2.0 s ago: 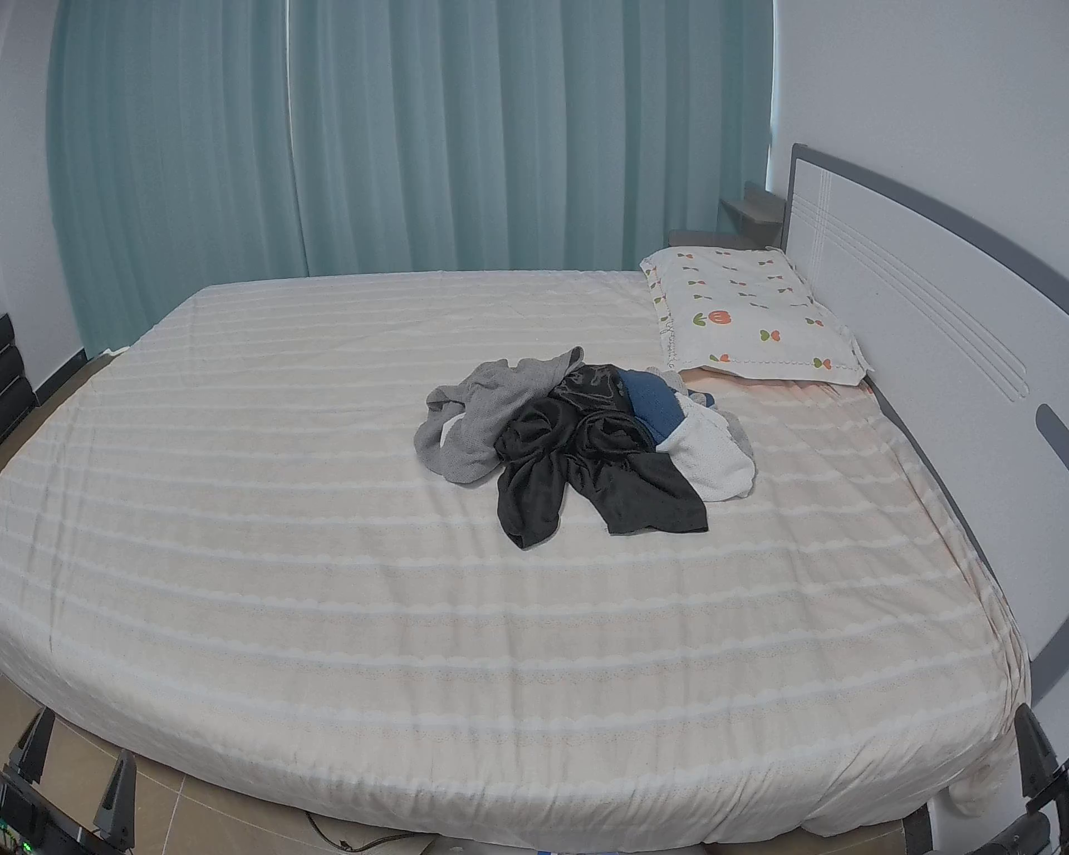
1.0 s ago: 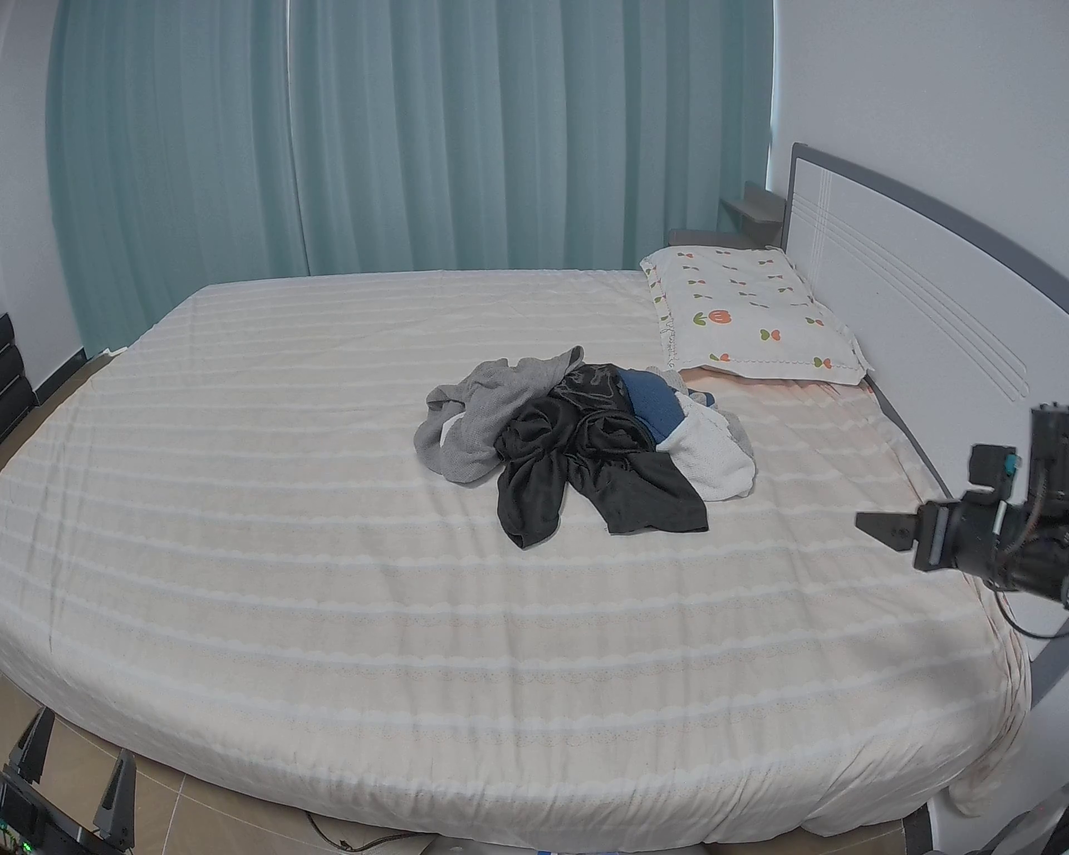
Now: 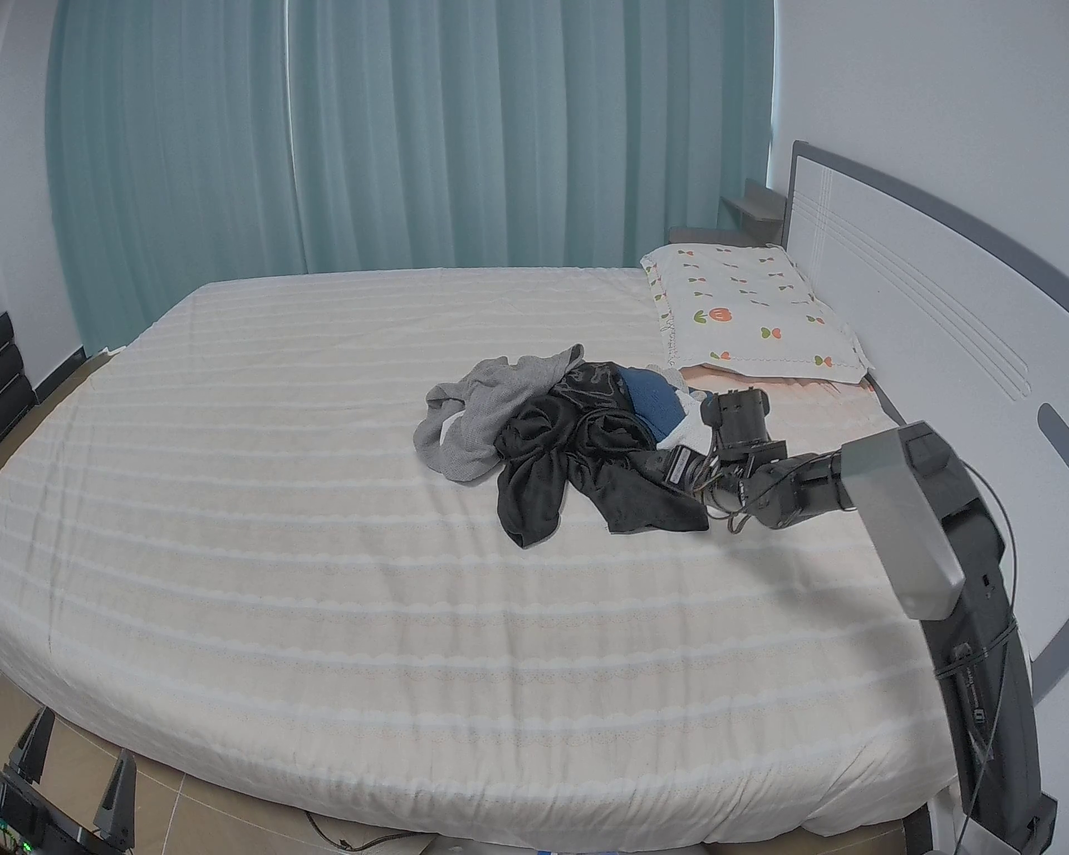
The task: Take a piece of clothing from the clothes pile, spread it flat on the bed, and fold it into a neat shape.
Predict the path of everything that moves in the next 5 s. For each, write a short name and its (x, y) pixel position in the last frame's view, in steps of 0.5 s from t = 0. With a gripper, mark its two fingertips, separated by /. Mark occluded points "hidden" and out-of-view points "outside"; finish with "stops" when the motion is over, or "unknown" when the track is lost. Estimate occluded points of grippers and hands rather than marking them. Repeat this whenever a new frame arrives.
black T-shirt: (590, 471) (590, 471) (590, 471) (591, 475) (595, 486) (606, 506) (612, 506) (617, 503) (621, 499) (625, 494) (630, 491)
robot's left gripper: (52, 712)/(128, 753) (52, 712)/(128, 753) (52, 712)/(128, 753) (52, 712)/(128, 753) (52, 712)/(128, 753) (52, 712)/(128, 753) (54, 712)/(130, 755) (31, 687)/(91, 725) (100, 629)/(166, 677) (241, 606)/(321, 637) (404, 563)/(491, 574)
robot's right gripper: (651, 465)/(708, 493) (644, 492)/(699, 519) (662, 509)/(665, 510) (657, 502)/(660, 504) (677, 543)/(680, 545) (700, 567)/(703, 569) (718, 469)/(720, 471) (723, 420)/(726, 423) (716, 374)/(718, 378) (712, 356)/(714, 360) (718, 345)/(720, 349)

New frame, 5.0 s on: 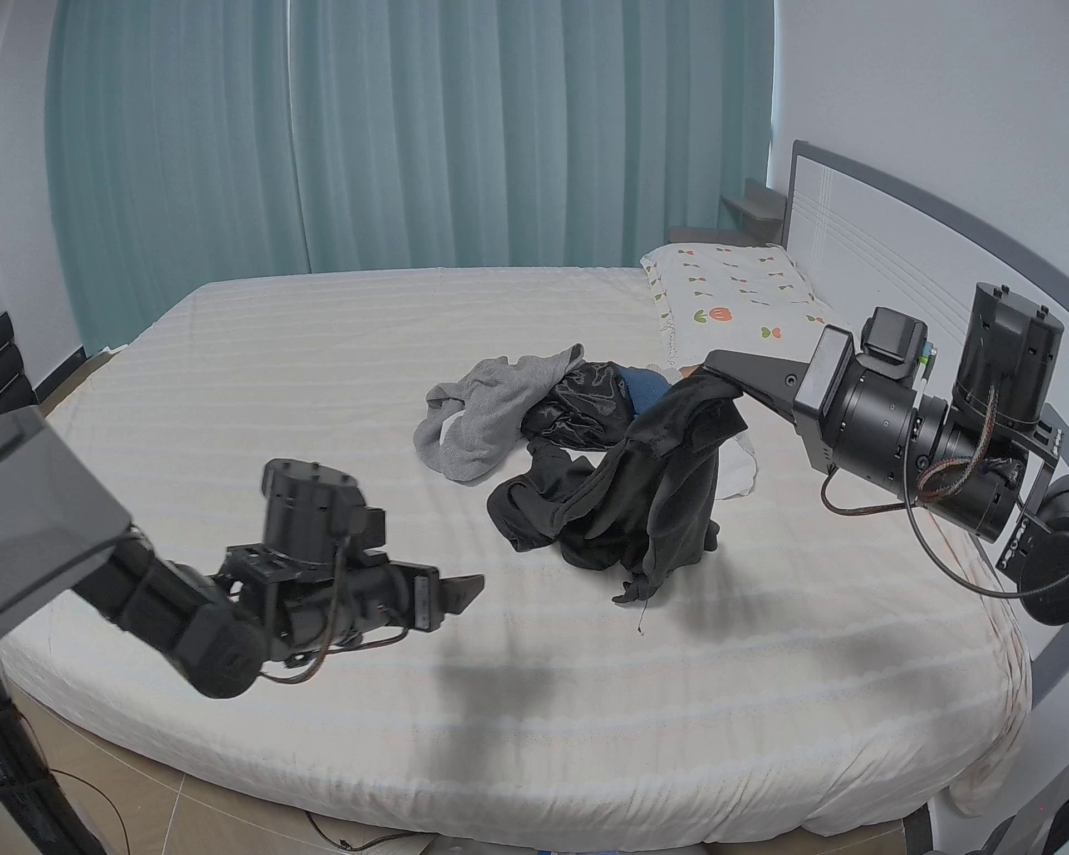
black T-shirt: (630, 491) (631, 489) (640, 484) (649, 486) (642, 499) (621, 528) (595, 526) (582, 524) (580, 535) (578, 546) (576, 547)
robot's left gripper: (404, 563)/(491, 574) (483, 547)/(564, 549) (496, 513)/(571, 505) (457, 521)/(526, 509) (483, 510)/(487, 508) (468, 501)/(473, 499) (416, 428)/(421, 424) (403, 475)/(408, 471) (405, 519)/(409, 516) (405, 516)/(410, 512) (402, 510)/(407, 506)
robot's right gripper: (718, 345)/(720, 349) (728, 339)/(730, 343) (741, 322)/(742, 326) (773, 285)/(775, 289) (762, 316)/(763, 320) (734, 377)/(736, 380) (726, 325)/(728, 328) (678, 404)/(680, 406) stops

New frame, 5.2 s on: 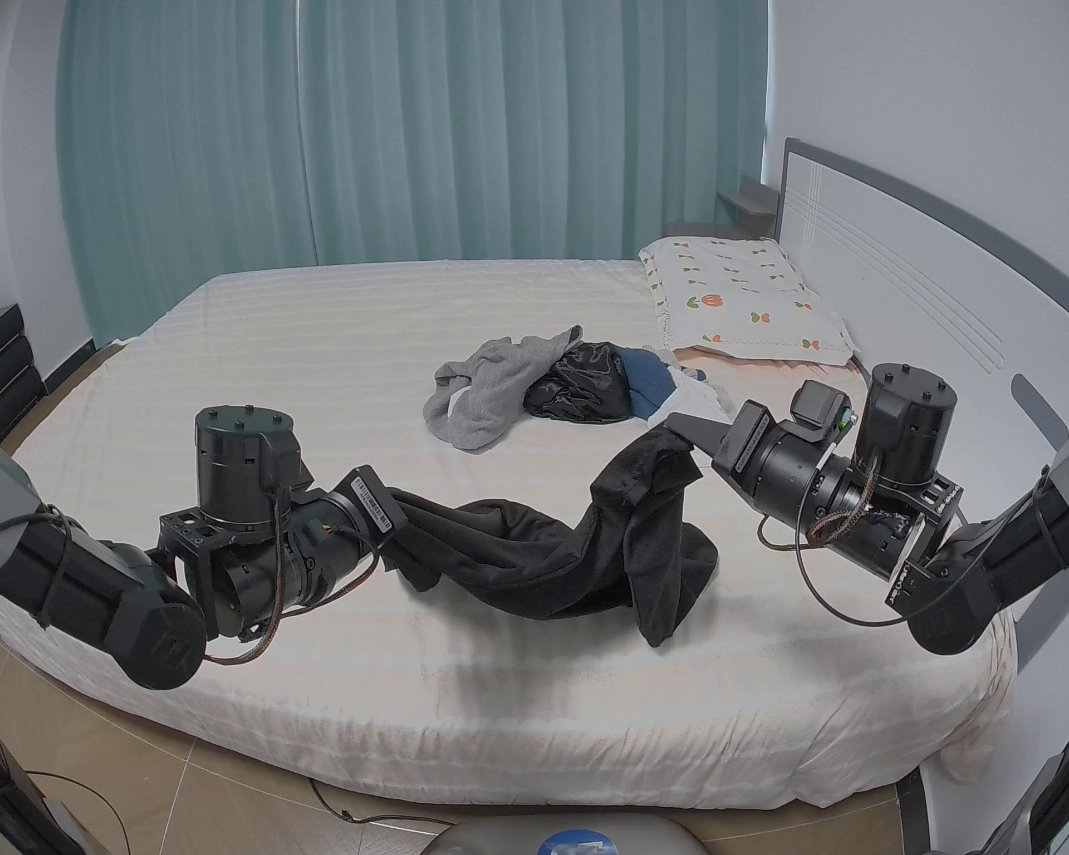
black T-shirt: (575, 546) (585, 536) (586, 531) (591, 537) (596, 542) (601, 548) (603, 548) (604, 549) (587, 531) (597, 453) (604, 458)
robot's left gripper: (397, 505)/(402, 502) (386, 488)/(391, 484) (371, 473)/(375, 469) (364, 467)/(368, 462) (358, 462)/(362, 457) (355, 458)/(359, 453) (359, 465)/(363, 460) (366, 468)/(370, 463) (353, 457)/(358, 452) (332, 325)/(337, 319) (394, 347)/(398, 341)
robot's right gripper: (678, 409)/(680, 412) (683, 404)/(686, 407) (693, 390)/(695, 393) (697, 380)/(700, 383) (701, 374)/(703, 377) (701, 374)/(704, 377) (702, 377)/(705, 380) (710, 370)/(713, 373) (774, 317)/(776, 320) (904, 96)/(905, 102) (785, 132)/(788, 136)

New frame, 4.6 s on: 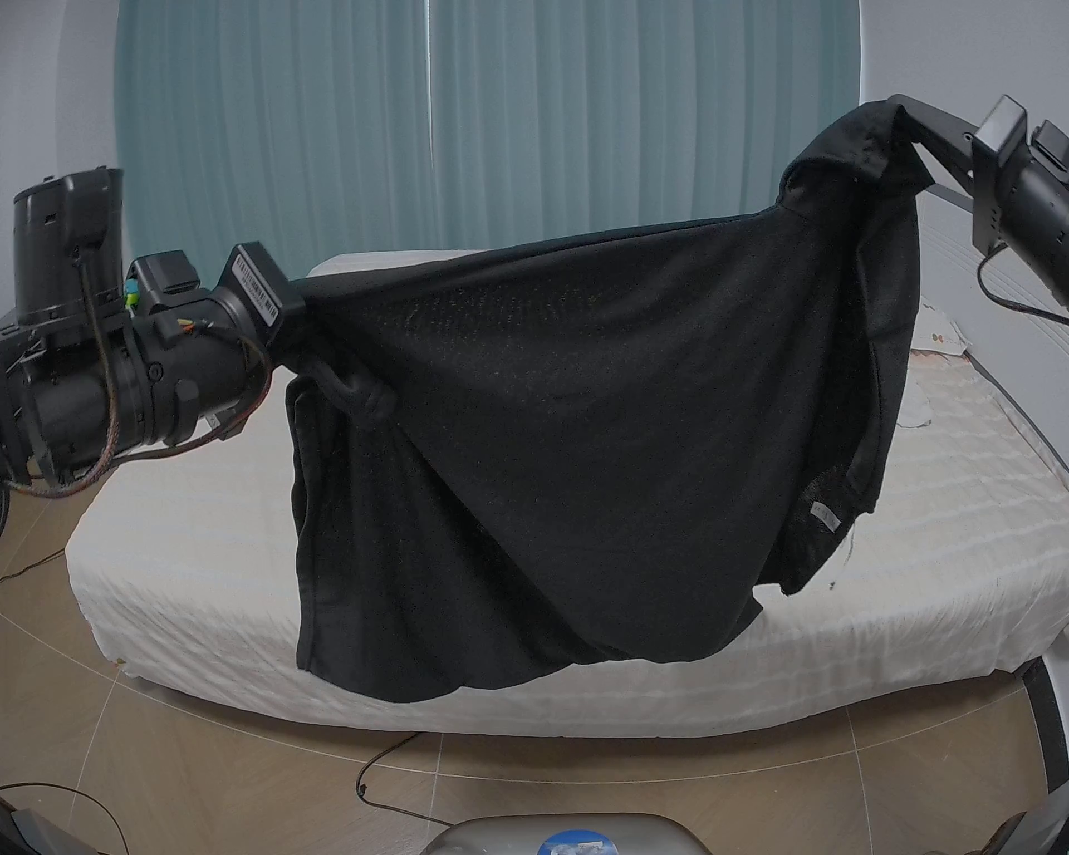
black T-shirt: (601, 434) (605, 464) (593, 539) (586, 601) (582, 633) (581, 643) (582, 646) (582, 647) (583, 648) (590, 640) (597, 632)
robot's left gripper: (343, 317)/(348, 310) (400, 357)/(404, 351) (428, 409)/(432, 405) (446, 442)/(450, 438) (435, 493)/(465, 462) (389, 526)/(439, 475) (388, 592)/(450, 548) (369, 588)/(428, 538) (358, 593)/(414, 541) (362, 620)/(423, 572) (361, 639)/(422, 592)
robot's right gripper: (887, 94)/(889, 100) (766, 151)/(769, 154) (713, 249)/(716, 252) (695, 333)/(698, 335) (675, 390)/(704, 408) (691, 439)/(742, 470) (687, 508)/(739, 530) (684, 548)/(731, 559) (733, 531)/(737, 532) (765, 470)/(776, 474) (758, 485)/(803, 515)

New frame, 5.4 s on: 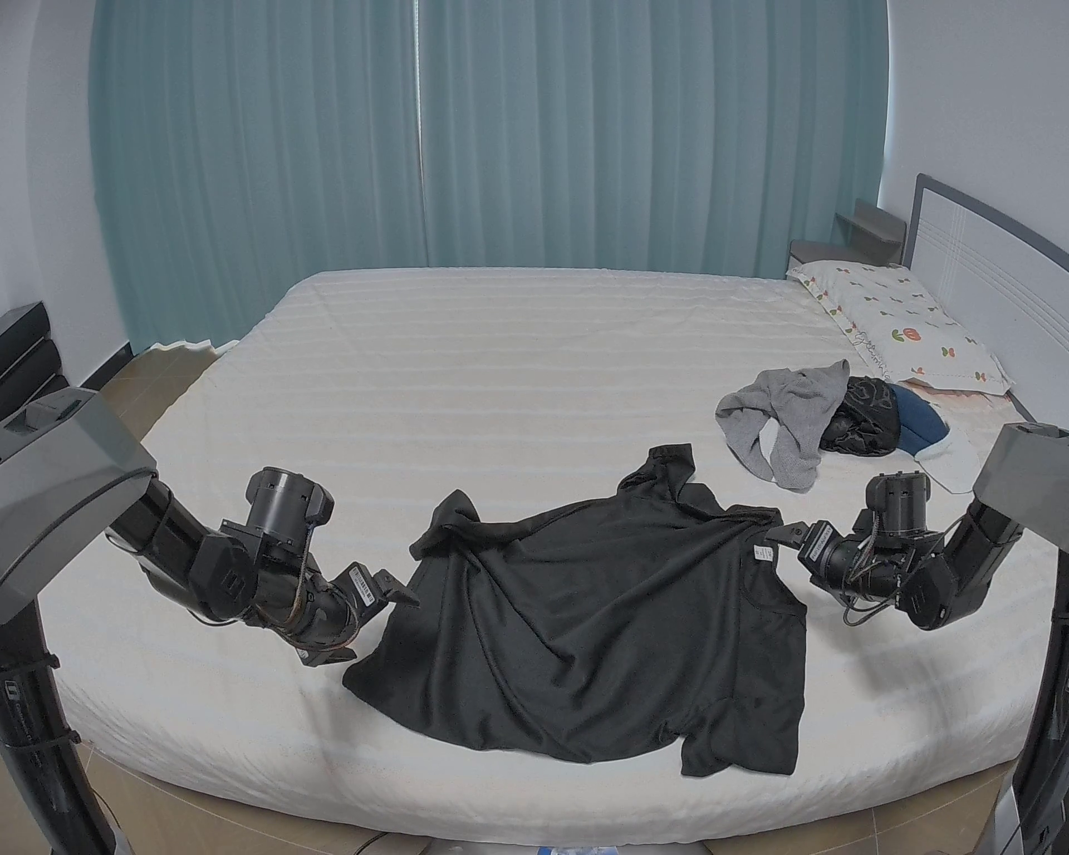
black T-shirt: (603, 626) (602, 614) (601, 601) (600, 601) (599, 601) (597, 600) (595, 591) stops
robot's left gripper: (354, 653)/(414, 603) (333, 672)/(393, 626) (343, 661)/(403, 616) (374, 647)/(378, 644) (360, 654)/(363, 651) (350, 657)/(354, 654) (338, 635)/(341, 632) stops
robot's right gripper: (774, 532)/(814, 576) (779, 559)/(819, 603) (778, 586)/(824, 628) (772, 615)/(819, 652) (767, 628)/(813, 665) (789, 617)/(791, 619) (786, 538)/(788, 541) (757, 512)/(782, 534) (755, 554)/(803, 586) (747, 606)/(795, 626) (768, 635)/(771, 636)

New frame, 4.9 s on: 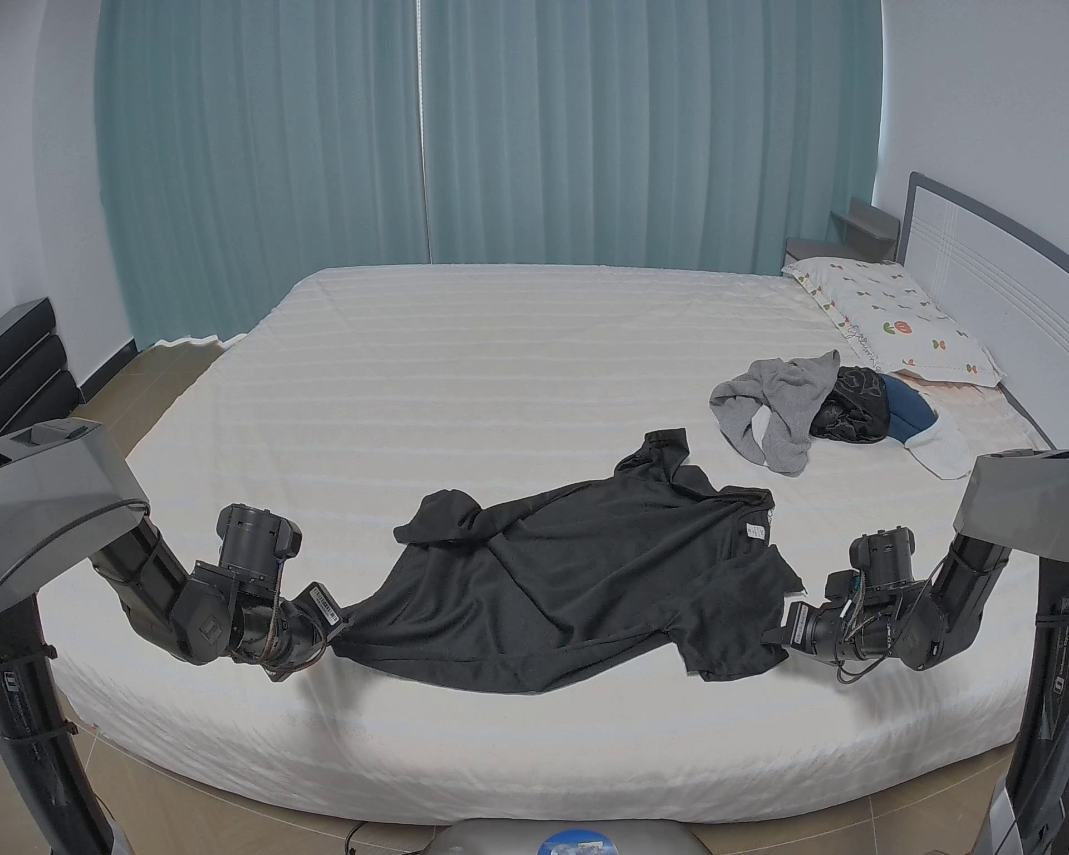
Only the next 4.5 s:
black T-shirt: (593, 583) (598, 588) (591, 607) (586, 621) (583, 624) (583, 634) (582, 650) (581, 666) stops
robot's left gripper: (334, 639)/(337, 636) (324, 658)/(328, 655) (303, 708)/(307, 706) (301, 723)/(315, 720) (282, 704)/(355, 676) (292, 676)/(357, 635) (295, 670)/(357, 626) (311, 638)/(371, 591) (340, 601)/(397, 558) (357, 567)/(360, 564)
robot's right gripper: (766, 632)/(769, 633) (805, 648)/(808, 649) (850, 689)/(853, 689) (840, 725)/(857, 726) (818, 660)/(862, 683) (804, 600)/(839, 641) (800, 585)/(839, 626) (797, 591)/(831, 640) (796, 598)/(831, 645) (795, 601)/(831, 648)

